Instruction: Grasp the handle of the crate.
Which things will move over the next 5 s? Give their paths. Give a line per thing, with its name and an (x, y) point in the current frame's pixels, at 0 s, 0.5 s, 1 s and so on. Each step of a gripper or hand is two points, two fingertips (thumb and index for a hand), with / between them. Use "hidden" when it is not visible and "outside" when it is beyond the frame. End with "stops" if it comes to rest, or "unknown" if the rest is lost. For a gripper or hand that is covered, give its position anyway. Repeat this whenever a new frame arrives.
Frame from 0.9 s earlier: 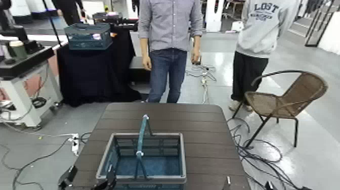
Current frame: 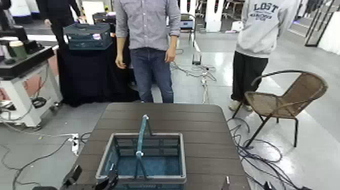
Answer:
teal crate with grey rim and raised handle: (142, 159) (142, 159) (142, 159) (142, 159) (142, 159) (142, 159) (142, 159) (142, 159) (141, 158) (143, 159) (149, 160)
teal plastic crate with contents: (88, 37) (88, 37) (88, 37) (88, 37) (88, 37) (88, 37) (88, 37) (86, 36) (76, 36) (72, 35) (63, 35)
hand of person in button-up shirt on the left: (125, 65)/(123, 68) (129, 64)/(127, 67) (139, 63)/(137, 67) (139, 62)/(137, 66) (135, 64)/(134, 68) (132, 66)/(131, 69) (134, 65)/(133, 68) (150, 55)/(148, 59) (172, 30)/(170, 36) (170, 30)/(170, 35) (170, 25)/(171, 29)
hand of person in button-up shirt on the right: (166, 58)/(167, 62) (169, 60)/(170, 64) (178, 42)/(178, 47) (175, 8)/(176, 8) (160, 10)/(157, 12) (176, 61)/(177, 65) (171, 62)/(172, 65) (164, 60)/(167, 64) (163, 58)/(165, 64) (167, 52)/(170, 56) (182, 41)/(184, 46)
hand of person in black on the left: (50, 22)/(49, 25) (66, 25)/(65, 28) outside outside (66, 39)/(63, 44) (67, 46)/(64, 52) (67, 46)/(64, 52) (65, 46)/(63, 51) (55, 44)/(54, 48) (50, 43)/(49, 47) (41, 40)/(40, 44)
hand of person in black on the right: (80, 19)/(82, 22) outside outside outside outside outside (92, 22)/(94, 24) (91, 22)/(94, 24) outside outside outside
robot's left gripper: (80, 167)/(115, 164) (90, 157)/(118, 152) (97, 143)/(118, 137) (111, 140)/(126, 133) (121, 134)/(131, 125) (130, 135)/(140, 126) (138, 138)/(148, 129) (144, 138)/(152, 131) (150, 135)/(151, 133) (153, 135)/(154, 134) (156, 135)/(156, 135)
robot's right gripper: (229, 185)/outside (228, 185)/outside (227, 185)/(268, 189) (225, 184)/(266, 188) (223, 183)/(264, 187) (222, 182)/(262, 186) stops

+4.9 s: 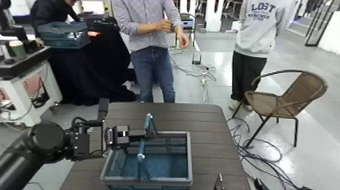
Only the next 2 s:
teal crate with grey rim and raised handle: (148, 159) (155, 167) (163, 175) (170, 182) (174, 185)
hand of person in button-up shirt on the left: (170, 24)/(171, 29) (170, 29)/(169, 32) (171, 21)/(171, 25) (172, 16)/(172, 20) (169, 20)/(169, 24)
hand of person in button-up shirt on the right: (180, 44)/(183, 48) (189, 33)/(189, 39) (178, 38)/(179, 43) (174, 39)/(177, 44) (196, 24)/(201, 29)
hand of person in black on the left: (42, 41)/(41, 45) (36, 38)/(35, 42) outside outside outside
robot's left gripper: (155, 135)/(155, 134) (164, 140)/(164, 139) (171, 149)/(171, 148) (181, 156)/(181, 156) (183, 157)/(183, 157)

